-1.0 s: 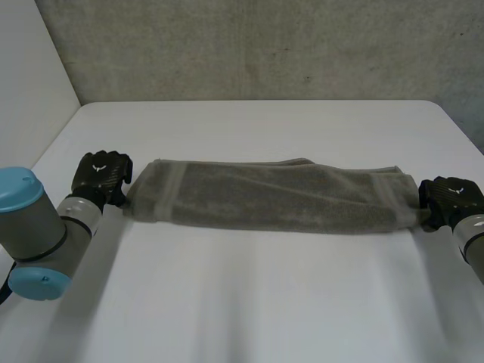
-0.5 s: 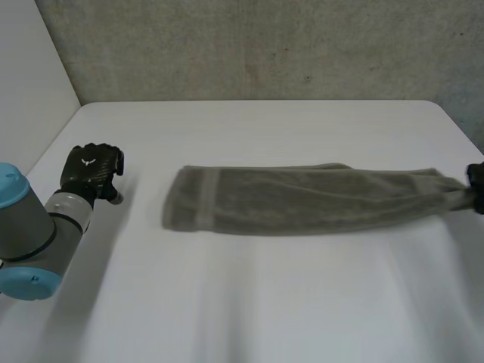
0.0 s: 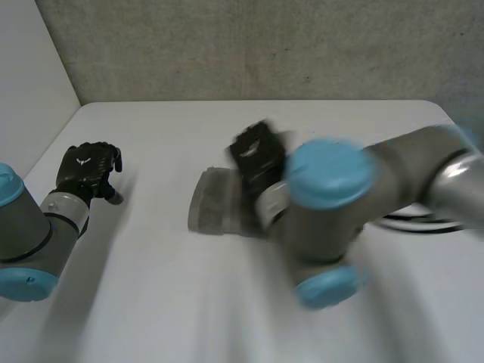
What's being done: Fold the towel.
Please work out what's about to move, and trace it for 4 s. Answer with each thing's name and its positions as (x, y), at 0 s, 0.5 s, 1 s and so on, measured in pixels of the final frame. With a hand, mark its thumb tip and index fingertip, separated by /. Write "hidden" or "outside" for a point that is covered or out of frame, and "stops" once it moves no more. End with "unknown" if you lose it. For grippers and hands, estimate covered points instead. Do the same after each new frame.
gray towel: (276, 195) (273, 199) (269, 203) (268, 210) (280, 226) (287, 237) stops
left robot hand: (119, 200)/(119, 170) (135, 210)/(137, 176) (151, 219)/(155, 183) (167, 219)/(172, 179) (179, 182)/(179, 138) (210, 179)/(209, 132) (268, 226)/(272, 180) (267, 253)/(267, 213) (248, 198)/(252, 133)
right robot hand: (247, 161)/(234, 150) (280, 185)/(270, 172) (314, 210)/(306, 194) (329, 234)/(322, 217) (266, 257)/(256, 244) (259, 267)/(245, 239) (333, 256)/(315, 188) (324, 268)/(311, 205) (334, 196)/(318, 121)

